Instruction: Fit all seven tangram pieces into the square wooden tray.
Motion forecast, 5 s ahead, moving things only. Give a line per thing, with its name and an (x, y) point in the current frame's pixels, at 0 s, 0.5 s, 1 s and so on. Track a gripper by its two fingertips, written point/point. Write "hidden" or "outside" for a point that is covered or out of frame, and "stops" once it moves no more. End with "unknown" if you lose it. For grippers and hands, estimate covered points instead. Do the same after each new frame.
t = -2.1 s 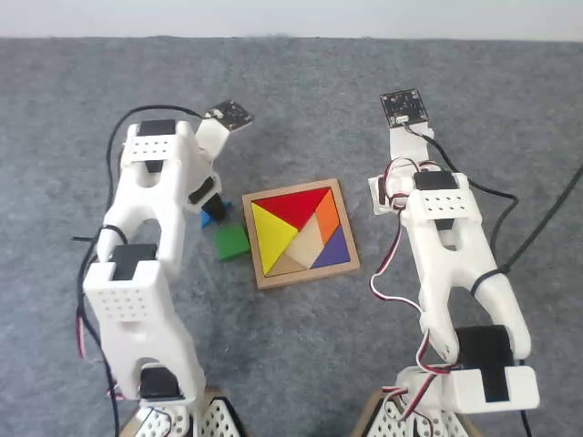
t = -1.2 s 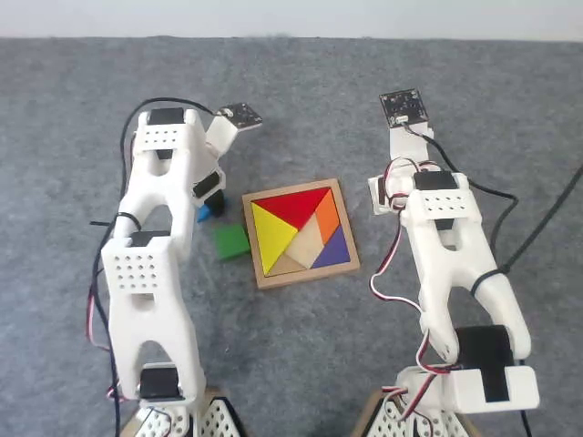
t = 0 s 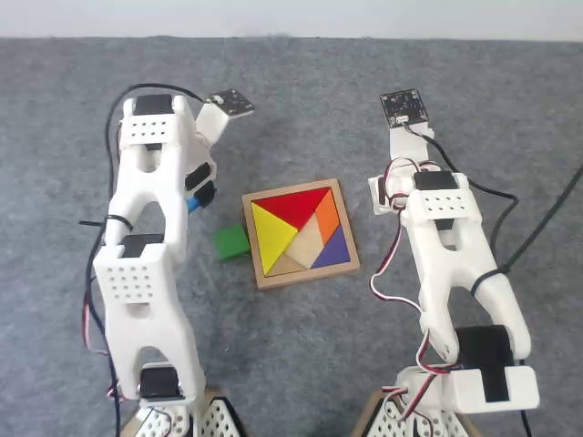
small blue triangle piece: (190, 200) (230, 191) (283, 210) (299, 221) (306, 229) (310, 234) (310, 234) hidden hidden (313, 228) (313, 228)
left gripper: (181, 190)/(204, 203) (222, 179)/(244, 191) (275, 201)/(298, 206) (290, 211)/(325, 211) (297, 218)/(345, 213) (254, 214)/(305, 207) (138, 195)/(173, 190) (130, 215)/(164, 208) (126, 223)/(159, 215) (126, 224)/(159, 216) (150, 229)/(182, 228)
right gripper: (392, 202)/(404, 200) (392, 202)/(404, 200) (395, 201)/(407, 200) (399, 201)/(412, 199) (404, 201)/(416, 199) (394, 208)/(406, 206) (363, 228)/(374, 223) (306, 245)/(316, 238) (312, 239)/(322, 231) (321, 233)/(331, 227) (340, 229)/(351, 223)

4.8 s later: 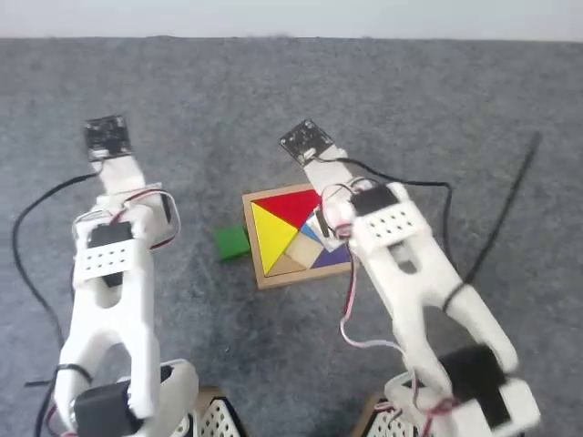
green square piece: (231, 242) (231, 242) (231, 242) (223, 240) (214, 238) (211, 238) (209, 238) (208, 239) (208, 238) (211, 237) (246, 234)
left gripper: (130, 227)/(163, 218) (179, 233)/(211, 242) (184, 245)/(218, 241) (181, 246)/(216, 241) (177, 247)/(215, 240) (180, 247)/(219, 238) (184, 246)/(224, 235) (189, 246)/(229, 233) (192, 242)/(227, 231) (196, 240)/(229, 230) (230, 234)/(262, 231)
right gripper: (333, 228)/(344, 221) (351, 230)/(362, 225) (351, 230)/(362, 225) (351, 230)/(362, 225) (351, 230)/(362, 225) (351, 230)/(362, 225) (351, 230)/(362, 225) (351, 230)/(362, 225) (351, 230)/(362, 225) (352, 230)/(363, 224) (356, 227)/(367, 222)

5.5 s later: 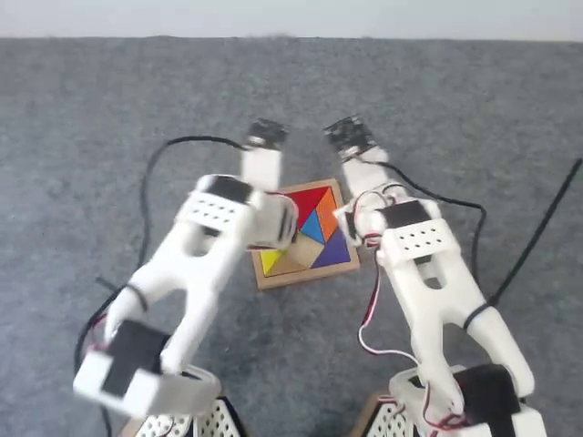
green square piece: (281, 231) (300, 246) (303, 249) stops
left gripper: (263, 228)/(295, 232) (284, 237)/(313, 252) (281, 235)/(312, 252) (273, 231)/(305, 246) (206, 223)/(240, 226) (182, 218)/(217, 215) (183, 224)/(214, 225) (186, 227)/(215, 228) (188, 236)/(211, 235) (189, 254)/(207, 255) (189, 263)/(205, 266)
right gripper: (360, 225)/(372, 220) (404, 218)/(418, 217) (411, 217)/(426, 215) (408, 217)/(424, 215) (381, 215)/(397, 212) (388, 212)/(406, 210) (407, 229)/(425, 231) (419, 266)/(433, 265) (421, 274)/(434, 272) stops

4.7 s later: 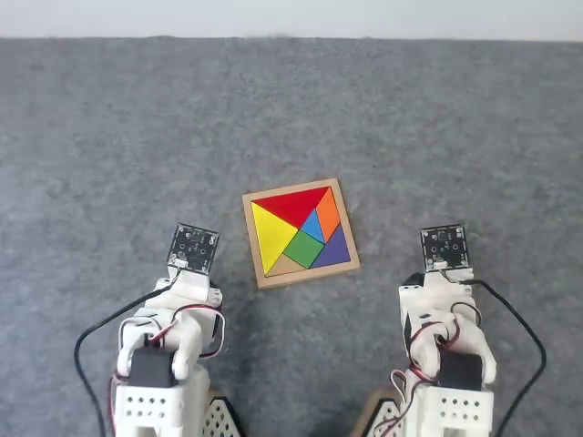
right gripper: (421, 274)/(434, 272) (420, 279)/(433, 277) (408, 296)/(421, 294) stops

